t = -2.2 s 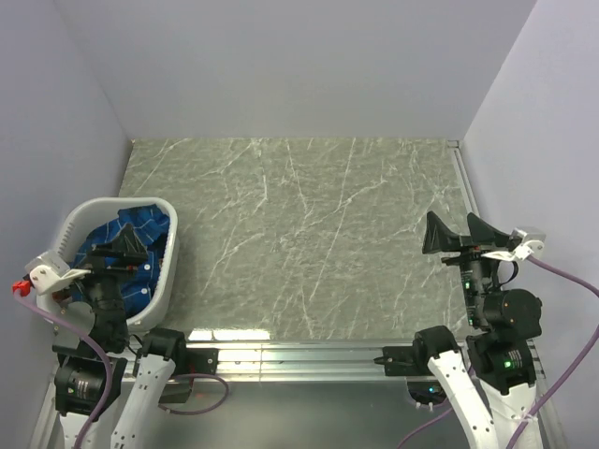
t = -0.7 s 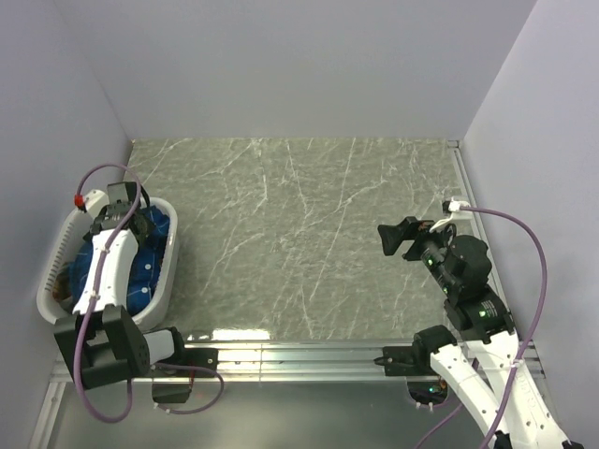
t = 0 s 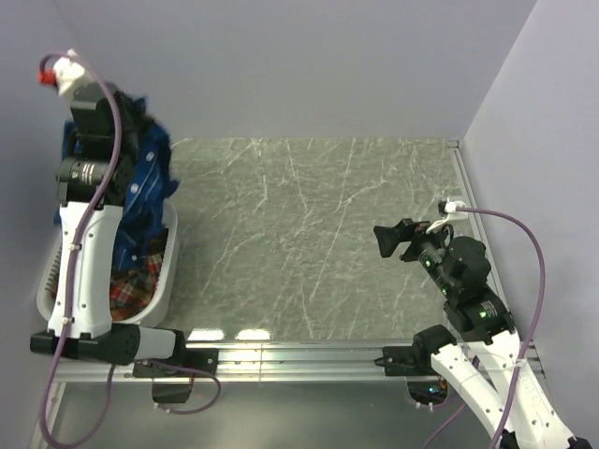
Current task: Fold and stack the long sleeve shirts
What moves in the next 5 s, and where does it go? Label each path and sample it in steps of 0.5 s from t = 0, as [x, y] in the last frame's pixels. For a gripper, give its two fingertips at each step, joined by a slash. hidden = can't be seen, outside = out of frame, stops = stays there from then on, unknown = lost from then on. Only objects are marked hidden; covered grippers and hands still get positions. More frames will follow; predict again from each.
blue plaid long sleeve shirt: [126, 185] [308, 127] [371, 177] [388, 220] [388, 220] [388, 215] [386, 206] [380, 217] [375, 229] [376, 228] [361, 209]
robot's left gripper: [136, 109]/[136, 109] [294, 57]/[296, 57] [260, 190]/[290, 193] [241, 212]/[270, 207] [231, 224]/[260, 221] [230, 222]/[260, 219] [248, 208]/[275, 200] [276, 219]/[298, 208] [282, 217]/[299, 205] [297, 205]/[298, 205] [273, 146]/[273, 146]
robot's right gripper: [375, 226]/[404, 224] [382, 223]/[412, 221] [379, 219]/[410, 217] [362, 186]/[393, 190] [350, 194]/[375, 195] [361, 208]/[361, 208] [379, 157]/[379, 157] [378, 231]/[378, 231] [375, 240]/[375, 240] [374, 239]/[374, 239] [370, 207]/[370, 207]

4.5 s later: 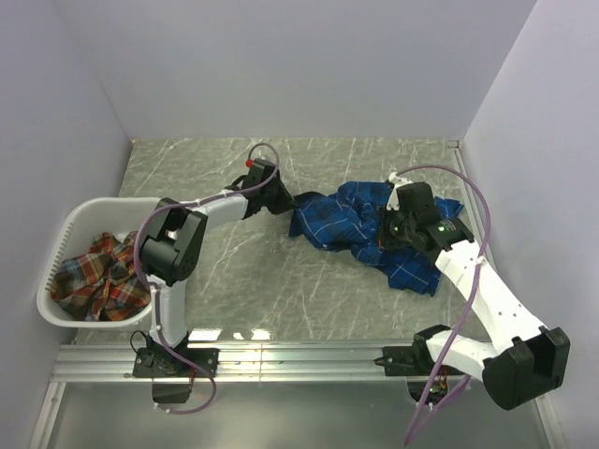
blue plaid long sleeve shirt: [376, 228] [360, 208] [342, 237] [342, 238] [342, 238] [342, 234] [342, 232] [339, 224] [337, 217] stops
robot's left gripper: [298, 205]/[298, 205] [273, 146]/[273, 146] [238, 225]/[239, 225] [211, 234]/[235, 223] [226, 243]/[248, 232] [236, 208]/[253, 196] [234, 188]/[259, 177] [284, 232]/[308, 245] [341, 259]/[353, 283] [344, 270]/[350, 286] [336, 248]/[336, 248]
robot's right gripper: [374, 239]/[374, 239] [370, 207]/[370, 207] [348, 239]/[370, 235] [357, 226]/[381, 231] [383, 244]/[403, 260] [356, 272]/[380, 283] [374, 232]/[396, 248] [367, 214]/[383, 230] [365, 197]/[381, 212] [365, 198]/[381, 213] [366, 191]/[382, 206]

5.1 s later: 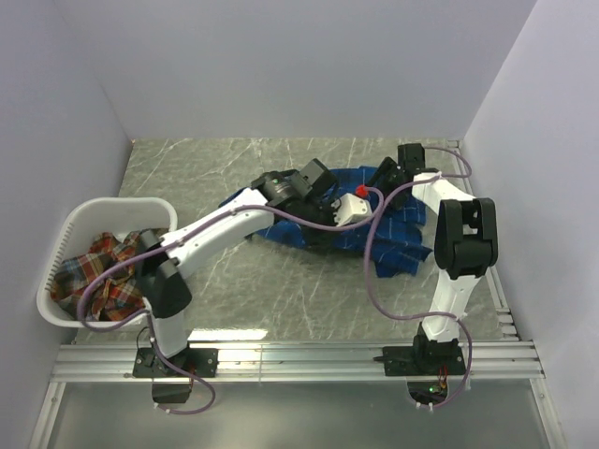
blue plaid long sleeve shirt: [339, 214] [326, 244] [316, 254] [314, 254] [318, 243] [324, 228] [326, 227] [319, 234] [312, 247] stops
robot's left gripper: [329, 247]/[329, 247] [293, 284]/[293, 286] [293, 254]/[300, 272] [248, 226]/[267, 227] [249, 234]/[267, 229] [267, 189]/[283, 182] [219, 137]/[240, 128] [187, 150]/[211, 138] [195, 172]/[218, 163] [239, 202]/[261, 194] [245, 202]/[263, 193]
robot's right gripper: [366, 188]/[382, 203] [370, 183]/[388, 198] [379, 189]/[398, 205] [399, 209]/[414, 229] [399, 213]/[403, 219] [408, 177]/[408, 177] [319, 180]/[319, 180] [260, 288]/[260, 288] [292, 256]/[309, 243] [352, 231]/[375, 240] [352, 232]/[374, 243]

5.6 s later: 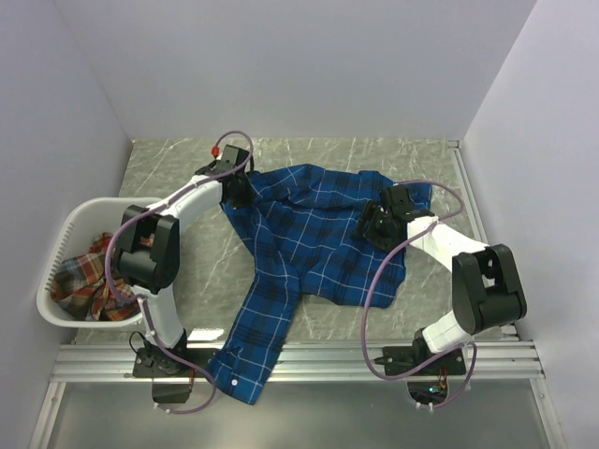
blue plaid long sleeve shirt: [311, 251] [309, 248] [309, 243] [309, 241] [308, 240] [307, 239] [305, 230] [307, 241] [307, 241] [305, 236] [312, 187]
robot's left gripper: [250, 204]/[250, 204] [214, 220]/[214, 220] [226, 237]/[226, 237] [230, 228]/[230, 228] [228, 227]/[228, 227] [227, 218]/[227, 218] [221, 196]/[221, 196] [210, 248]/[210, 248] [207, 249]/[207, 249] [209, 232]/[209, 232] [194, 151]/[194, 151]
robot's right gripper: [352, 236]/[373, 247] [359, 231]/[377, 245] [373, 194]/[391, 212] [390, 253]/[408, 273] [395, 260]/[406, 279] [406, 263]/[406, 263] [431, 205]/[431, 205] [411, 256]/[427, 275] [400, 271]/[416, 294] [407, 261]/[407, 261] [440, 147]/[440, 147]

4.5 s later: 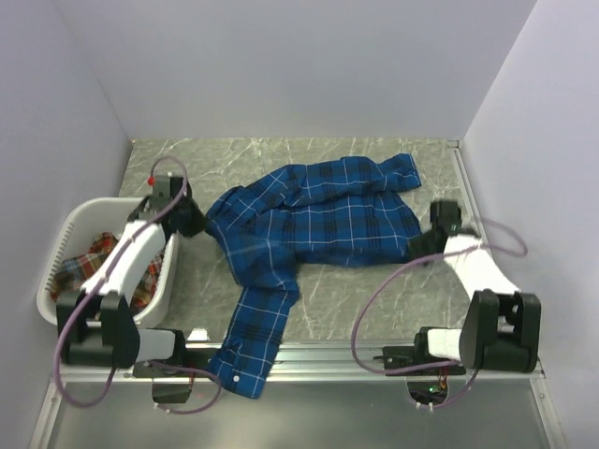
blue plaid long sleeve shirt: [305, 236] [313, 184] [313, 201] [309, 186] [306, 173] [309, 202] stops
robot's left gripper: [209, 225]/[209, 225] [194, 155]/[194, 155] [195, 228]/[195, 228] [200, 154]/[200, 154] [179, 145]/[179, 145] [190, 194]/[190, 194] [200, 197]/[200, 197] [207, 196]/[207, 196] [207, 196]/[207, 196] [207, 196]/[207, 196] [206, 191]/[206, 191]
robot's right gripper: [409, 252]/[409, 252] [439, 153]/[439, 153] [412, 252]/[412, 252] [418, 150]/[418, 150] [428, 150]/[428, 150] [407, 205]/[407, 205] [404, 181]/[415, 192] [323, 192]/[342, 190] [286, 243]/[299, 238] [277, 257]/[282, 255] [266, 224]/[266, 224]

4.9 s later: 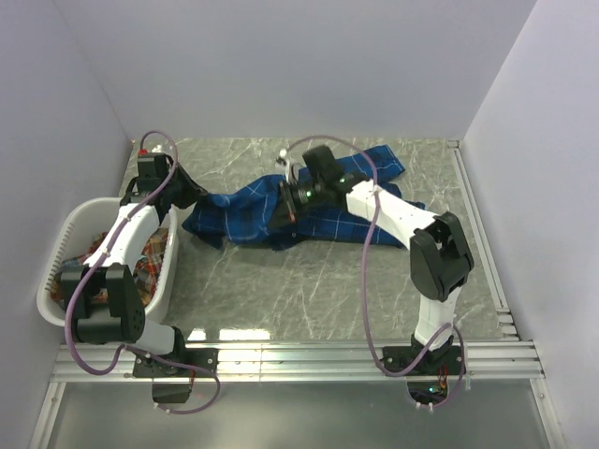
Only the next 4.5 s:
blue plaid long sleeve shirt: [307, 204] [304, 215] [303, 219] [303, 215] [303, 215] [303, 214] [302, 217] [300, 227] [301, 230] [299, 232]
robot's left gripper: [207, 192]/[207, 192] [205, 189]/[205, 189] [206, 194]/[206, 194] [205, 194]/[205, 194] [205, 194]/[205, 194] [205, 194]/[205, 194] [203, 193]/[203, 193] [199, 213]/[199, 213] [202, 252]/[202, 252] [203, 265]/[203, 265]
robot's right gripper: [267, 228]/[267, 228] [273, 219]/[284, 219] [292, 249]/[302, 243] [287, 300]/[292, 289] [288, 297]/[293, 287] [292, 289]/[292, 289] [293, 256]/[293, 256] [310, 279]/[320, 263] [348, 201]/[365, 206] [336, 208]/[349, 215]

